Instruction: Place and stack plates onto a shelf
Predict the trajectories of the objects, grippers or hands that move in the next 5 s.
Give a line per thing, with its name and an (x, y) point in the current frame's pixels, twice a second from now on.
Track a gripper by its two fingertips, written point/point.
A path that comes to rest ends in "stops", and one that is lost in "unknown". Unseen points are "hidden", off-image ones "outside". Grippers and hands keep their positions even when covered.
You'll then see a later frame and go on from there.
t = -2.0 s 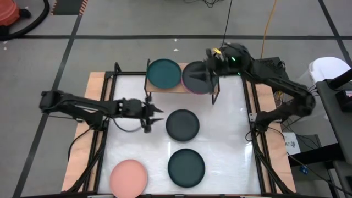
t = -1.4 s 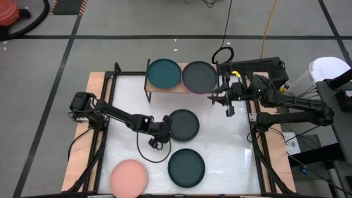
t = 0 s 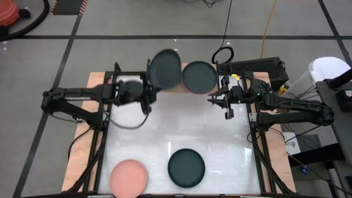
dark green plate: (186, 168) (186, 168) (186, 168) (186, 168) (186, 168) (187, 167) (187, 165) (187, 163) (186, 152) (178, 107) (170, 74)
robot's left gripper: (161, 88)/(161, 89) (159, 82)/(159, 82) (158, 78)/(158, 83) (146, 76)/(148, 83) (137, 80)/(139, 85) (144, 91)/(146, 95) (145, 94)/(147, 98) (145, 94)/(147, 98) (146, 95)/(147, 99) (145, 94)/(147, 99) (136, 93)/(138, 98)
robot's right gripper: (208, 99)/(208, 95) (208, 99)/(207, 95) (207, 100)/(207, 96) (205, 103)/(205, 99) (194, 126)/(193, 123) (190, 146)/(189, 144) (188, 152)/(187, 150) (185, 146)/(185, 143) (188, 145)/(188, 143) (180, 119)/(180, 119) (179, 47)/(179, 47)

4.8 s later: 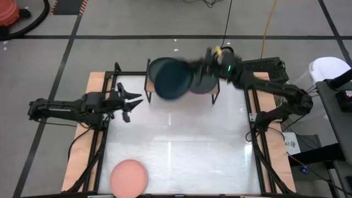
dark green plate: (173, 80) (164, 64) (164, 68) stops
pink plate: (128, 179) (128, 179) (128, 179) (128, 179) (128, 179) (128, 179) (128, 179) (129, 179) (134, 176) (154, 122) (165, 75)
robot's left gripper: (142, 95)/(143, 100) (134, 94)/(136, 98) (135, 95)/(137, 99) (137, 97)/(139, 101) (147, 119)/(147, 123) (140, 142)/(139, 146) (140, 152)/(138, 156) (139, 161)/(137, 165) (140, 161)/(140, 161) (155, 103)/(155, 103) (154, 55)/(154, 55)
robot's right gripper: (184, 63)/(184, 63) (172, 50)/(172, 50) (171, 55)/(171, 55) (177, 52)/(180, 47) (197, 76)/(197, 67) (201, 106)/(200, 97) (200, 114)/(200, 105) stops

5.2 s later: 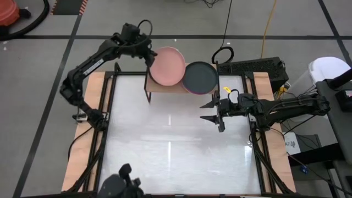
robot's left gripper: (156, 54)/(157, 54) (153, 52)/(154, 52) (152, 50)/(156, 54) (133, 47)/(136, 52) (125, 73)/(126, 76) (130, 84)/(131, 87) (133, 89)/(133, 93) (137, 96)/(137, 96) (138, 101)/(138, 101) stops
robot's right gripper: (200, 116)/(199, 108) (200, 116)/(199, 108) (200, 116)/(199, 108) (212, 111)/(212, 102) (223, 108)/(224, 100) (227, 97)/(227, 97) (228, 97)/(228, 97) (225, 101)/(225, 101) stops

